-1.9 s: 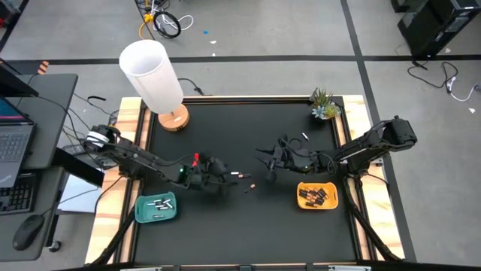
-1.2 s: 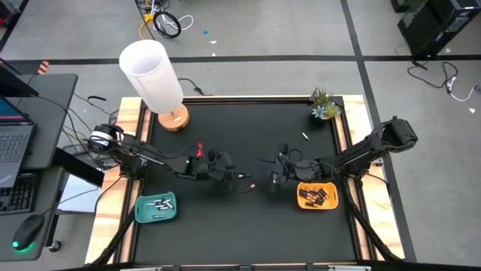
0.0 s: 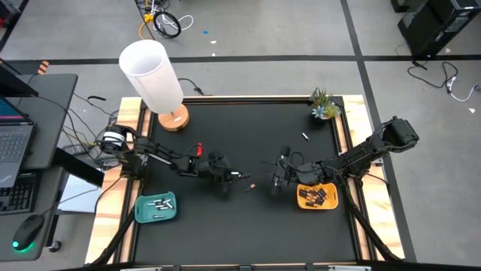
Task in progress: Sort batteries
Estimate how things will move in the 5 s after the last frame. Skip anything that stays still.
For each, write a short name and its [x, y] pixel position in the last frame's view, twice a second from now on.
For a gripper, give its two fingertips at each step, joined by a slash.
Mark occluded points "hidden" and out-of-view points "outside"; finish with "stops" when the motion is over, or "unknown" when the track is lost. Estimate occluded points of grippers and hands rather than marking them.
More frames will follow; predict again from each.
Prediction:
silver and black battery: [235, 173] [235, 173] [233, 176] [205, 192] hidden hidden hidden hidden [160, 214] stops
left gripper: [238, 171]/[237, 176] [238, 171]/[238, 175] [235, 173]/[235, 178] [203, 192]/[202, 197] [173, 206]/[170, 209] [160, 213]/[156, 215] [162, 212]/[156, 215] [171, 207]/[162, 213] [212, 192]/[206, 204] [227, 183]/[224, 196] [221, 181]/[218, 194]
right gripper: [261, 161]/[265, 172] [262, 161]/[265, 172] [262, 161]/[265, 172] [262, 161]/[265, 172] [262, 161]/[265, 172] [262, 161]/[265, 172] [262, 161]/[265, 172] [262, 163]/[265, 174] [256, 177]/[260, 187] [246, 181]/[248, 192] [247, 186]/[249, 191]

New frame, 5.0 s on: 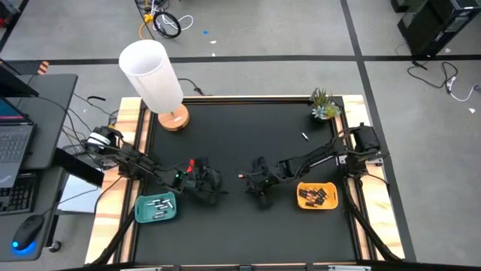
copper and black battery: [250, 188] [259, 176] [305, 193] hidden hidden [310, 192] stops
left gripper: [221, 181]/[218, 194] [231, 168]/[229, 181] [227, 150]/[228, 163] [235, 138]/[236, 152] [235, 139]/[235, 153] [234, 140]/[235, 154] [231, 142]/[232, 156] stops
right gripper: [247, 186]/[250, 191] [256, 174]/[258, 179] [304, 191]/[307, 196] [307, 191]/[311, 196] [305, 167]/[309, 175] [302, 143]/[306, 153] [302, 134]/[306, 143] [303, 135]/[307, 140] [302, 136]/[306, 139] [300, 137]/[303, 140] [298, 137]/[301, 140]

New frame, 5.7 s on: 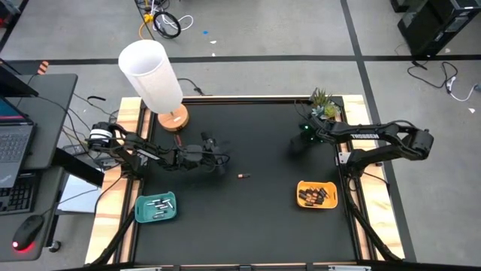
silver and black battery: hidden [265, 139] [261, 146] [247, 148] [240, 171] [239, 161] [238, 154] [239, 154] [240, 154] hidden [217, 154]
copper and black battery: [244, 176] [244, 176] [244, 176] [244, 176] [244, 176] [250, 183] [254, 188] [256, 189] [257, 190] [258, 189] [258, 185]
left gripper: [230, 142]/[230, 157] [238, 148]/[239, 157] [250, 146]/[251, 157] [251, 146]/[252, 157] [249, 151]/[250, 157] [245, 149]/[245, 159] [242, 149]/[240, 160] [242, 150]/[240, 160] [242, 151]/[240, 159] [240, 152]/[239, 157] [224, 151]/[223, 156]
right gripper: [296, 136]/[298, 141] [264, 138]/[265, 142] [259, 145]/[258, 149] [247, 148]/[245, 152] [247, 149]/[245, 154] [253, 162]/[253, 171] [257, 174]/[260, 185] [256, 179]/[259, 189] [256, 185]/[257, 193] [257, 185]/[258, 191] [259, 182]/[258, 187]

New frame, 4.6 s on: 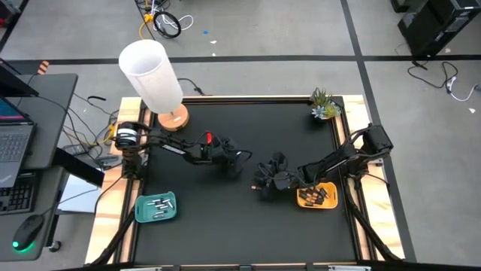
silver and black battery: hidden [217, 154] [167, 200] hidden hidden hidden [159, 202] stops
copper and black battery: [258, 188] [258, 184] [259, 179] [260, 174] [262, 168] [263, 162] [265, 155] [267, 149] [268, 147] [277, 156] hidden
left gripper: [239, 152]/[238, 157] [220, 151]/[219, 156] [169, 199]/[165, 202] [163, 205]/[159, 207] [168, 201]/[161, 206] [172, 198]/[163, 205] [204, 173]/[199, 184] [220, 158]/[217, 171] [223, 151]/[223, 164] [225, 151]/[227, 163] [225, 146]/[228, 160]
right gripper: [258, 185]/[258, 190] [259, 181]/[259, 187] [262, 177]/[260, 182] [262, 172]/[261, 177] [264, 166]/[262, 171] [265, 160]/[264, 165] [267, 153]/[266, 158] [268, 147]/[267, 152] [269, 145]/[268, 150] [279, 154]/[277, 159] [316, 189]/[319, 192]

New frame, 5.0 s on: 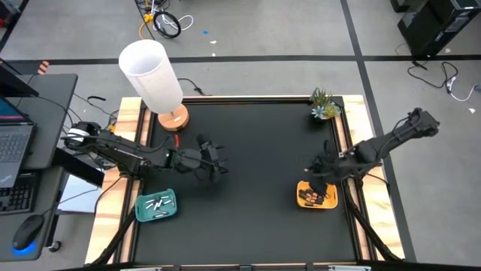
left gripper: [225, 146]/[228, 160] [226, 145]/[228, 158] [227, 144]/[228, 157] [229, 146]/[230, 160] [232, 155]/[231, 169] [233, 158]/[232, 171] stops
right gripper: [316, 189]/[319, 192] [310, 189]/[314, 193] [306, 189]/[311, 195] [311, 187]/[319, 193] [311, 157]/[318, 165] [314, 149]/[321, 157] [316, 148]/[323, 157] [317, 148]/[325, 156] [319, 149]/[326, 156] stops

